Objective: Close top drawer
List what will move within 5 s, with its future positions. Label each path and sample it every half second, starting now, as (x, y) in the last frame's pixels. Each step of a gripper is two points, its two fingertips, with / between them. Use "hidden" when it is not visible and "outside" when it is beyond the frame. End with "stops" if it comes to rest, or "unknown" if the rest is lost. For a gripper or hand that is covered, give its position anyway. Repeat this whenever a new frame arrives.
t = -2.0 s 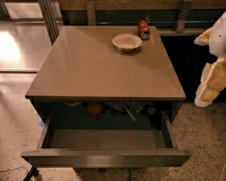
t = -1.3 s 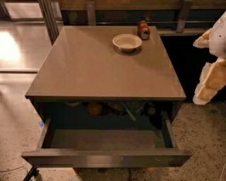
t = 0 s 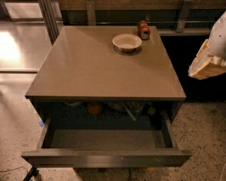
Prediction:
robot gripper: (189, 72)/(190, 75) (193, 77)/(194, 80) (201, 88)/(202, 92) (202, 100)/(203, 104) (203, 112)/(203, 116) (203, 130)/(204, 134) (201, 158)/(202, 162) (202, 171)/(203, 176) (195, 176)/(196, 179) (188, 180)/(189, 180) outside

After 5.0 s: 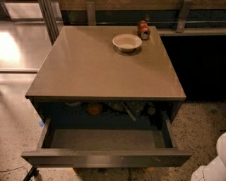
grey top drawer: (107, 138) (107, 138) (107, 138) (107, 138) (107, 138) (107, 135) (107, 128) (107, 128) (107, 124) (107, 119) (107, 118)
robot gripper: outside outside (167, 180)/(169, 180) (165, 176)/(166, 180) (160, 176)/(161, 180) (156, 171)/(157, 174) (142, 154)/(142, 157) (139, 151)/(139, 153) (132, 143)/(132, 145) (127, 137)/(127, 139) (126, 135)/(126, 137)

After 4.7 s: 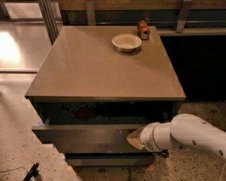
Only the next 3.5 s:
grey top drawer: (107, 119) (107, 117) (107, 115) (107, 113) (107, 111) stops
robot gripper: (127, 137)/(127, 139) (125, 134)/(125, 137) (123, 132)/(123, 134) (120, 128)/(120, 130) (118, 125)/(118, 127) (122, 128)/(122, 130) (126, 130)/(126, 132) (126, 130)/(126, 132)

